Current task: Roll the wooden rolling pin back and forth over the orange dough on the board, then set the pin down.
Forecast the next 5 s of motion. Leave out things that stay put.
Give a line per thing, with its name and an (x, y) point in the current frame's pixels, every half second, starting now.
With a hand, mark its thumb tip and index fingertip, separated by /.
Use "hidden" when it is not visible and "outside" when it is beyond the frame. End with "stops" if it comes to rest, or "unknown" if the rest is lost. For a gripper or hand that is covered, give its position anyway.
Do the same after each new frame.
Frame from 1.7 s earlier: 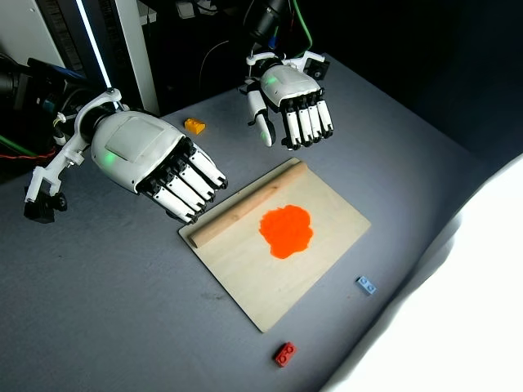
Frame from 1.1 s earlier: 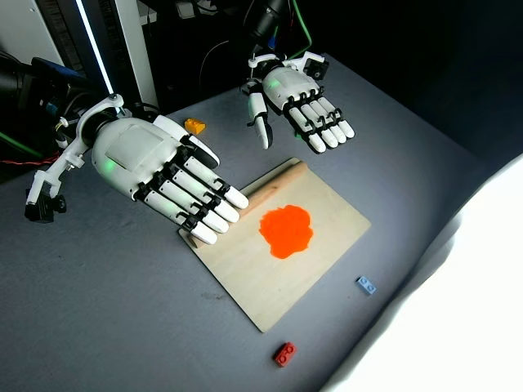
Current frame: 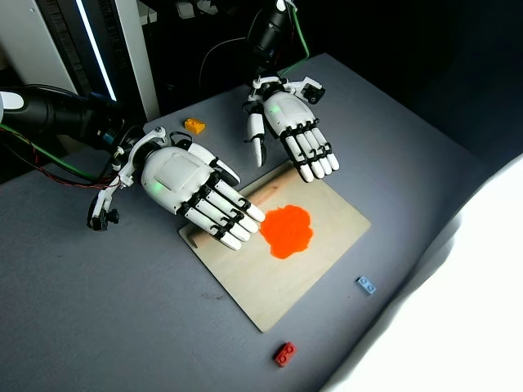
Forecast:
wooden rolling pin: (249, 204) (249, 204) (249, 204) (250, 204) (252, 205) (254, 205) (257, 208) (260, 211) (263, 215) (267, 219) (272, 223)
left robot hand: (238, 182)/(263, 218) (238, 187)/(263, 222) (239, 192)/(263, 226) (237, 197)/(261, 231) (237, 200)/(262, 235) (239, 203)/(264, 238) (242, 207)/(267, 241) (245, 211)/(271, 247) (249, 216)/(275, 253) (253, 220)/(279, 258) (256, 224)/(282, 264)
right robot hand: (260, 166)/(310, 180) (259, 169)/(308, 186) (258, 173)/(306, 191) (261, 177)/(311, 195) (266, 181)/(314, 199) (267, 185)/(315, 203) (268, 189)/(315, 208) (271, 192)/(317, 212) (272, 195)/(320, 215) (276, 198)/(324, 218) (281, 202)/(331, 221)

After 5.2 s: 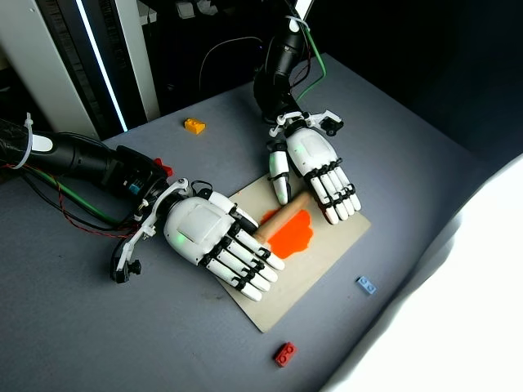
wooden rolling pin: (274, 225) (277, 228) (281, 232) (285, 236) (289, 241) (293, 246) (296, 250) (300, 253) stops
left robot hand: (257, 226)/(284, 267) (262, 229)/(288, 271) (267, 233)/(292, 275) (271, 236)/(297, 279) (276, 240)/(302, 285) (281, 245)/(308, 290) (286, 249)/(313, 295) (291, 253)/(318, 300) stops
right robot hand: (284, 204)/(334, 223) (287, 206)/(336, 226) (290, 208)/(340, 229) (294, 213)/(346, 233) (297, 217)/(350, 236) (300, 220)/(353, 240) (303, 225)/(356, 245) (306, 229)/(360, 250) (307, 233)/(362, 255) (307, 234)/(362, 256) (306, 230)/(357, 254)

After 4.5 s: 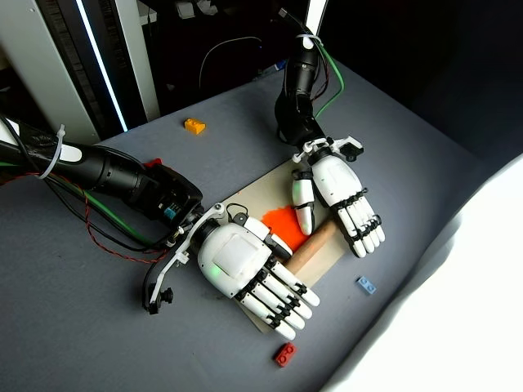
wooden rolling pin: (302, 255) (301, 254) (300, 253) (297, 252) (293, 249) (288, 246) (284, 241) (279, 237) (272, 230) (267, 225) (262, 222)
left robot hand: (292, 255)/(319, 303) (292, 253)/(315, 301) (292, 252)/(312, 300) (289, 248)/(308, 296) (282, 243)/(301, 290) (277, 240)/(294, 287) (271, 235)/(287, 282) (266, 230)/(280, 277) (257, 224)/(272, 269) (252, 220)/(268, 264) (247, 217)/(263, 260)
right robot hand: (307, 234)/(362, 256) (306, 230)/(357, 254) (305, 227)/(351, 252) (300, 221)/(344, 247) (294, 214)/(337, 241) (291, 207)/(333, 235) (288, 203)/(330, 231) (284, 199)/(326, 227) (280, 193)/(321, 222) (276, 185)/(317, 213) (273, 179)/(314, 207)

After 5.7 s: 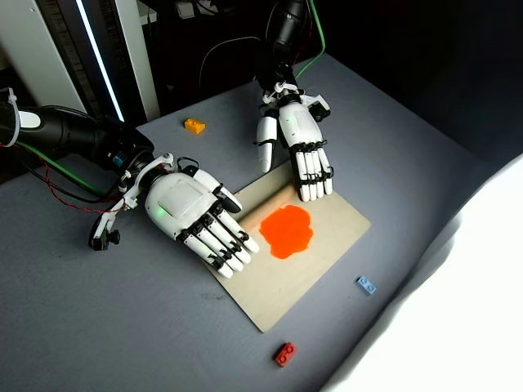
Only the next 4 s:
left robot hand: (240, 210)/(257, 251) (240, 208)/(257, 249) (239, 206)/(257, 247) (239, 206)/(258, 247) (241, 207)/(260, 249) (242, 208)/(262, 250) (246, 204)/(268, 247) (244, 197)/(258, 244) (240, 192)/(247, 241)
right robot hand: (266, 171)/(306, 200) (263, 168)/(302, 197) (259, 164)/(298, 193) (259, 163)/(299, 192) (261, 164)/(303, 193) (262, 165)/(307, 194) (262, 160)/(307, 194) (259, 149)/(292, 188) (255, 140)/(278, 181)

